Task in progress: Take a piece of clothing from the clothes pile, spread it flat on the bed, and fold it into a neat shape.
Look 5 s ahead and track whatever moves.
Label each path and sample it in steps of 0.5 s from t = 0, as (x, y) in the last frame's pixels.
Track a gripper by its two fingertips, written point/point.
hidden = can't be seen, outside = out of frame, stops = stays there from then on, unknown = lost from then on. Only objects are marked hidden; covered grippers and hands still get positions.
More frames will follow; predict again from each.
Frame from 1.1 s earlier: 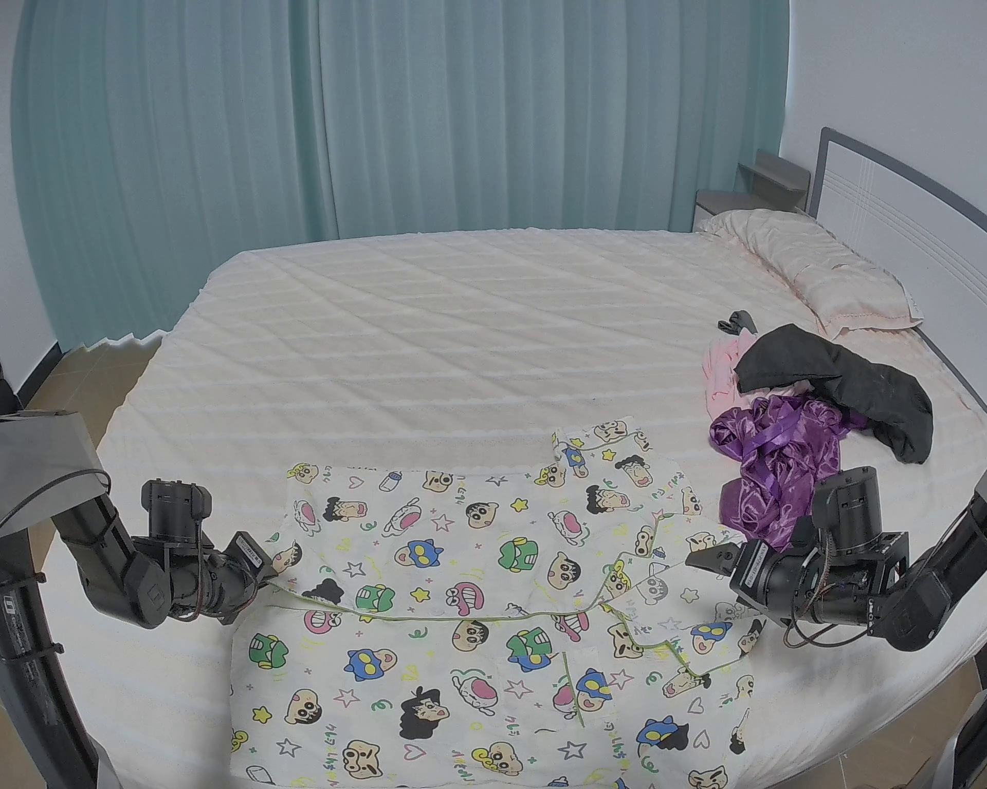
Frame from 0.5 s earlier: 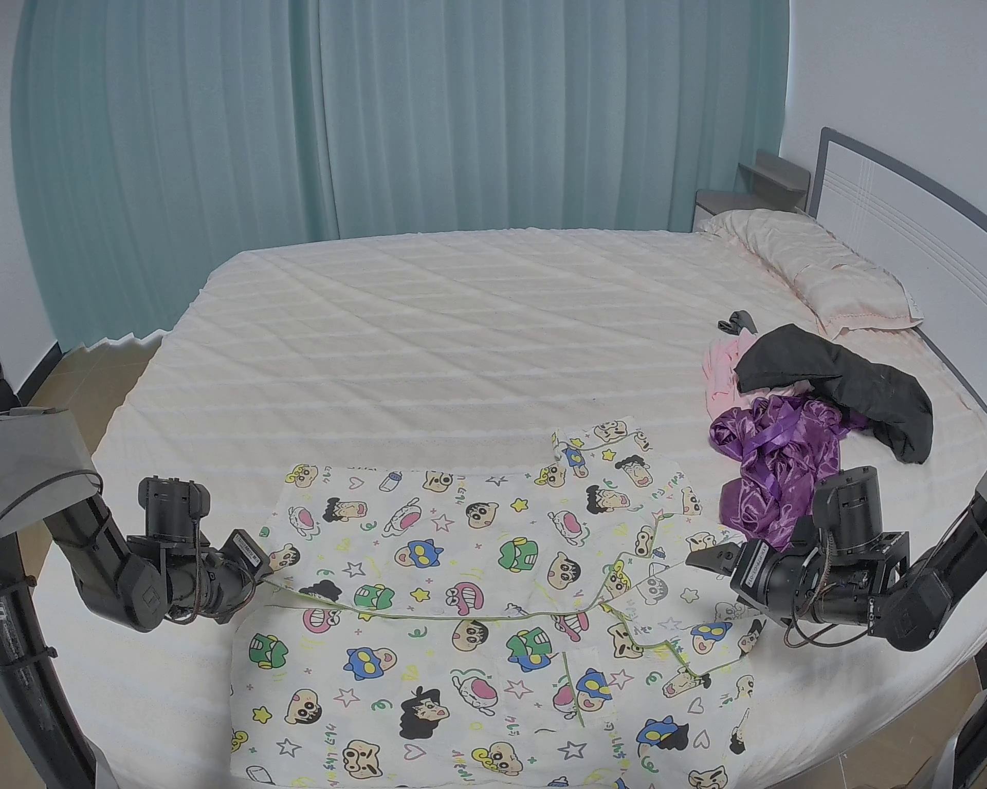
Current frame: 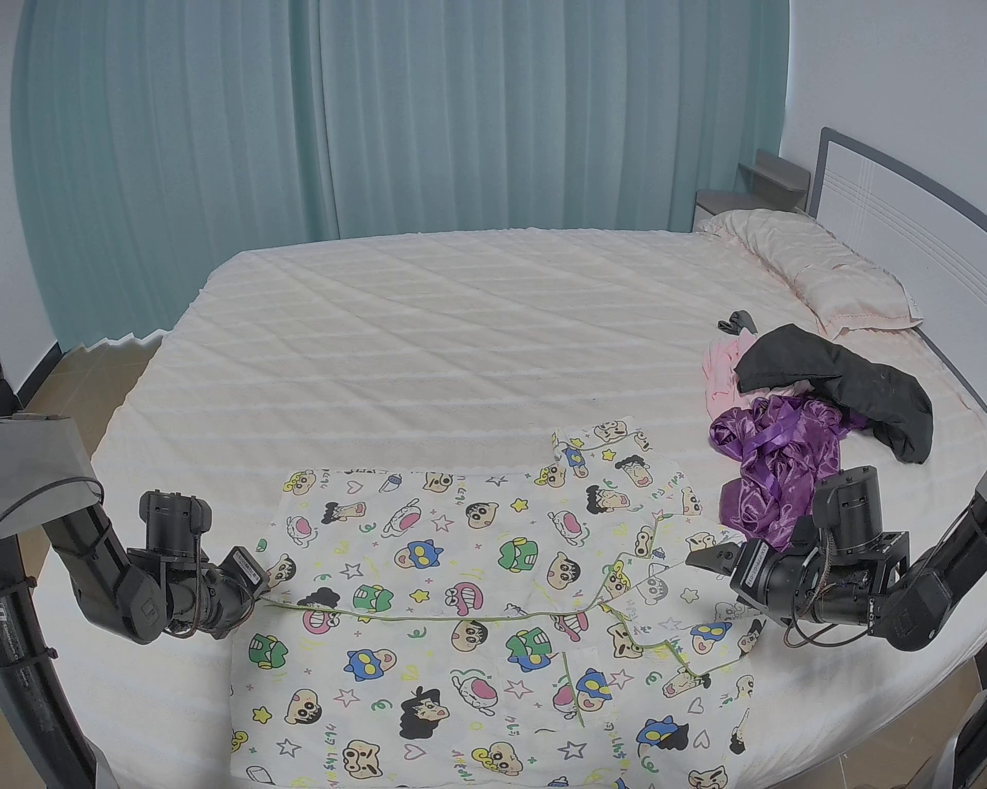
white cartoon-print pajama shirt: (498, 624) (498, 624) (498, 624) (498, 624) (498, 624) (498, 624) (499, 624) (501, 624) (501, 622) (502, 596) (503, 562)
robot's left gripper: (265, 591)/(267, 589) (245, 626)/(283, 578) (236, 644)/(271, 589) (238, 651)/(272, 594) (244, 661)/(278, 605) (247, 664)/(280, 608) (246, 664)/(280, 607) (246, 663)/(280, 607) (245, 661)/(278, 604) (249, 672)/(282, 615) (250, 727)/(296, 680)
robot's right gripper: (691, 558)/(739, 595) (692, 557)/(740, 595) (704, 547)/(751, 586) (715, 483)/(758, 526) (675, 474)/(725, 496) (657, 479)/(706, 493) (676, 495)/(684, 497) (696, 503)/(699, 504) (682, 462)/(729, 486) (717, 528)/(764, 562) (743, 582)/(783, 621)

